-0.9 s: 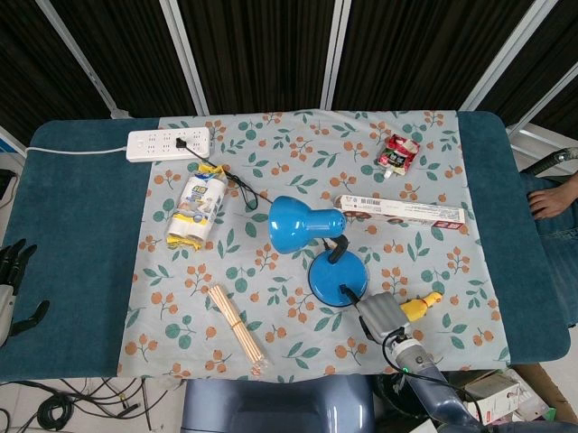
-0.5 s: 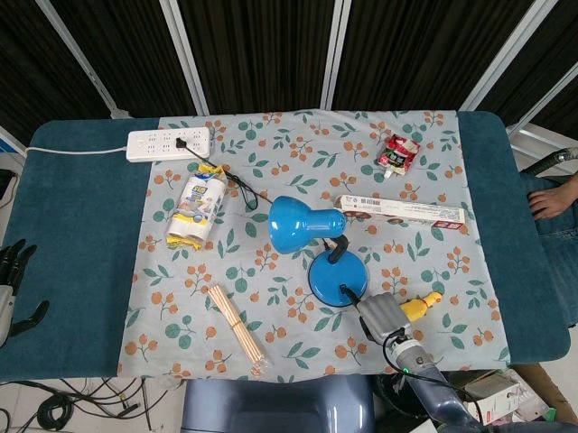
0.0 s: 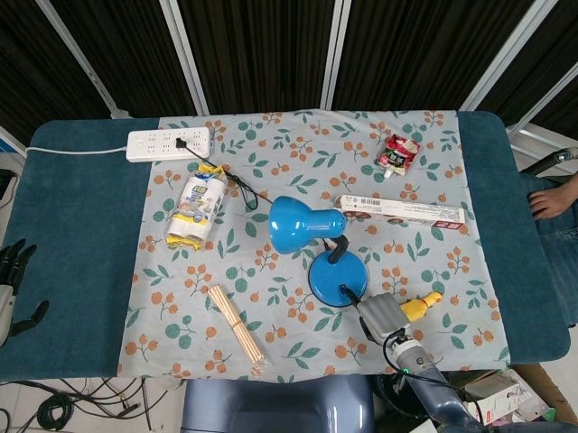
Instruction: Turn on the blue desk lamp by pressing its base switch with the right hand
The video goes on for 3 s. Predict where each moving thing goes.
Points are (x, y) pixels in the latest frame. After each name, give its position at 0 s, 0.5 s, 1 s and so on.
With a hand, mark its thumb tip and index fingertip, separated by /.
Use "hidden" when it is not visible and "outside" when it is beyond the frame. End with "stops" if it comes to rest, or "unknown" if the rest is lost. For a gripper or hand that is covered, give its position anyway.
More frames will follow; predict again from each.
right robot hand: (361, 318)/(342, 288) (361, 318)/(342, 288) (361, 318)/(342, 288) (362, 318)/(345, 285) (373, 303)/(356, 268) (430, 287)/(424, 238) (492, 314)/(491, 261)

